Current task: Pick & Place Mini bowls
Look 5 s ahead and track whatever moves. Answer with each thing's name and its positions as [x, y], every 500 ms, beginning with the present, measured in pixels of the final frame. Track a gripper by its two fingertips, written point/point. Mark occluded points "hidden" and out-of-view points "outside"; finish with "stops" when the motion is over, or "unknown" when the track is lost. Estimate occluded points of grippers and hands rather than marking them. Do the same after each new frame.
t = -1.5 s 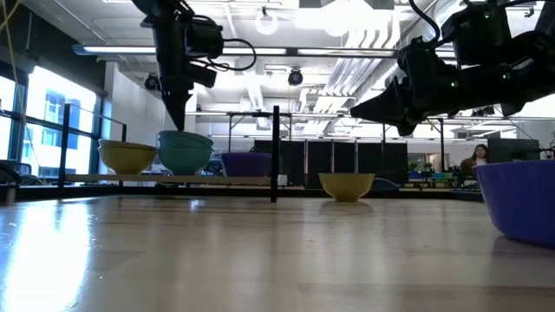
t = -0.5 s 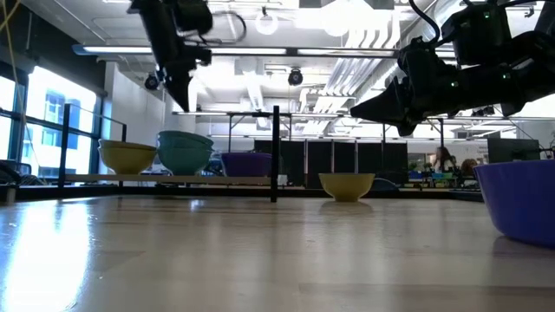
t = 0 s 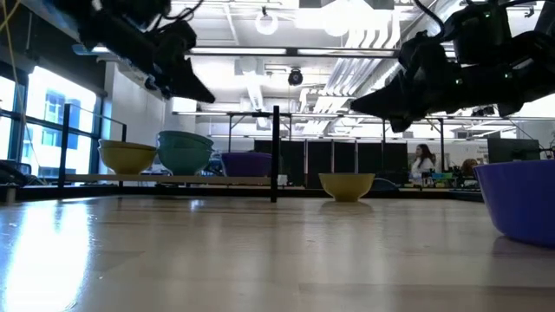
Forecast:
purple bowl: [524, 202] [524, 202] [524, 202] [524, 201] [468, 156] [371, 144] [267, 178] [228, 184] [225, 189] stops
robot's left gripper: [213, 100]/[213, 100] [214, 90]/[214, 90] [213, 91]/[213, 91] [211, 96]/[211, 96] [209, 101]/[209, 101] [209, 102]/[209, 102] [208, 104]/[208, 104] [206, 107]/[206, 107] [200, 119]/[200, 119] [202, 116]/[202, 115] [205, 133]/[203, 131]
robot's right gripper: [351, 106]/[351, 106] [376, 104]/[376, 105] [472, 118]/[468, 123] outside/[550, 170] [552, 184]/[551, 185] [359, 137]/[359, 138] [290, 175]/[291, 175] [272, 165]/[276, 166] [280, 151]/[280, 152] [320, 119]/[320, 119] [330, 120]/[330, 120]

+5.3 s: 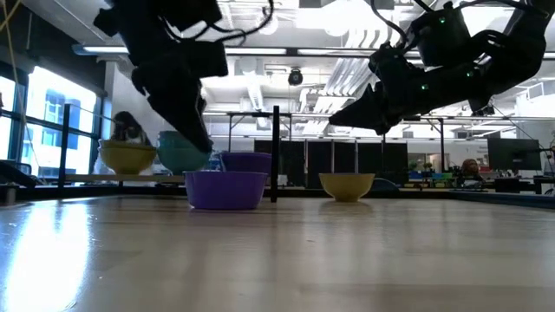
purple bowl: [225, 190] [228, 190] [225, 187] [223, 151] [225, 122] [242, 127] [244, 138] [246, 148] [245, 159] stops
robot's left gripper: [210, 148]/[208, 147] [213, 175]/[206, 177] [207, 184]/[204, 187] [200, 171]/[200, 172] [222, 120]/[222, 120] [248, 123]/[248, 123] [250, 137]/[250, 137] [252, 146]/[252, 146] [246, 149]/[247, 149] [250, 128]/[252, 128] [242, 114]/[242, 114]

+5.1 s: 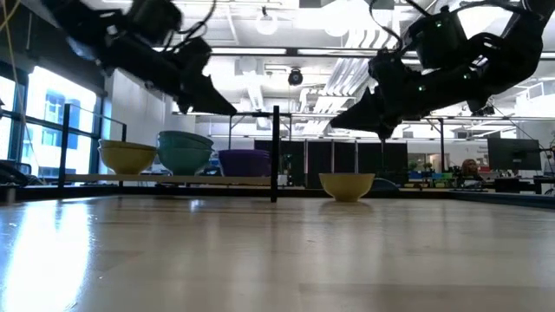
yellow bowl: [346, 186] [346, 186] [346, 186] [346, 186] [343, 186] [341, 186] [338, 186] [335, 179] [333, 159] [312, 155] [279, 168]
robot's left gripper: [238, 112]/[238, 112] [217, 115]/[217, 115] [215, 117]/[215, 117] [214, 116]/[214, 116] [214, 116]/[214, 116] [213, 118]/[213, 118] [212, 118]/[212, 118] [212, 117]/[212, 117] [213, 111]/[213, 111] stops
robot's right gripper: [331, 123]/[331, 123] [378, 151]/[379, 152] [382, 164]/[392, 168] [368, 176]/[375, 180] [366, 179]/[369, 181] [361, 177]/[369, 182] [362, 181]/[370, 184] [350, 186]/[351, 186] [354, 150]/[355, 151] [315, 166]/[317, 167] [251, 171]/[253, 173]

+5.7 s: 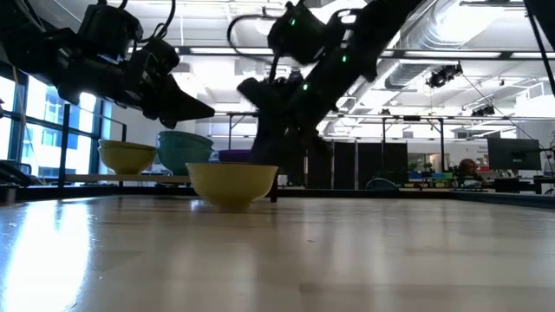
yellow bowl: [232, 185] [232, 185] [232, 185] [232, 185] [232, 185] [232, 185] [224, 172] [214, 156] [185, 128] [149, 103] [130, 123]
robot's left gripper: [214, 111]/[214, 111] [219, 118]/[219, 118] [212, 113]/[212, 113] [231, 137]/[229, 135] [229, 170]/[228, 175] [229, 171]/[229, 173] [224, 182]/[223, 188] [223, 170]/[223, 171] [185, 102]/[185, 102] [162, 98]/[162, 98] [142, 118]/[142, 118]
robot's right gripper: [249, 168]/[258, 173] [294, 125]/[296, 126] [345, 124]/[345, 124] [355, 128]/[355, 128] stops

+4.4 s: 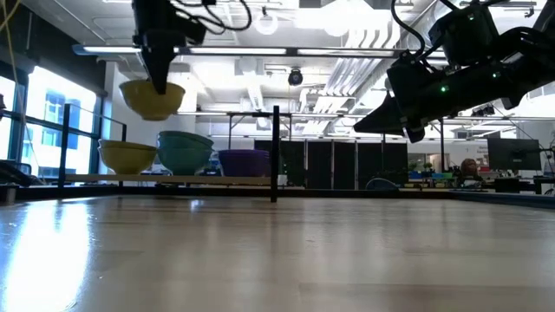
yellow bowl: [153, 99] [133, 119] [124, 132] [122, 138] [122, 143] stops
robot's left gripper: [164, 94]/[164, 94] [142, 113]/[142, 113] [140, 126]/[140, 126] [139, 132]/[139, 132] [134, 136]/[136, 137] [137, 126]/[141, 128] [165, 102]/[165, 102] [202, 84]/[202, 84] [193, 91]/[193, 91] [171, 86]/[171, 86] [149, 85]/[149, 85]
robot's right gripper: [355, 128]/[355, 128] [355, 130]/[355, 130] [355, 130]/[355, 130] [355, 130]/[355, 130] [355, 130]/[355, 130] [355, 130]/[355, 130] [355, 130]/[355, 130] [358, 110]/[358, 110] [393, 91]/[393, 91] [407, 82]/[407, 82] [423, 87]/[423, 87]

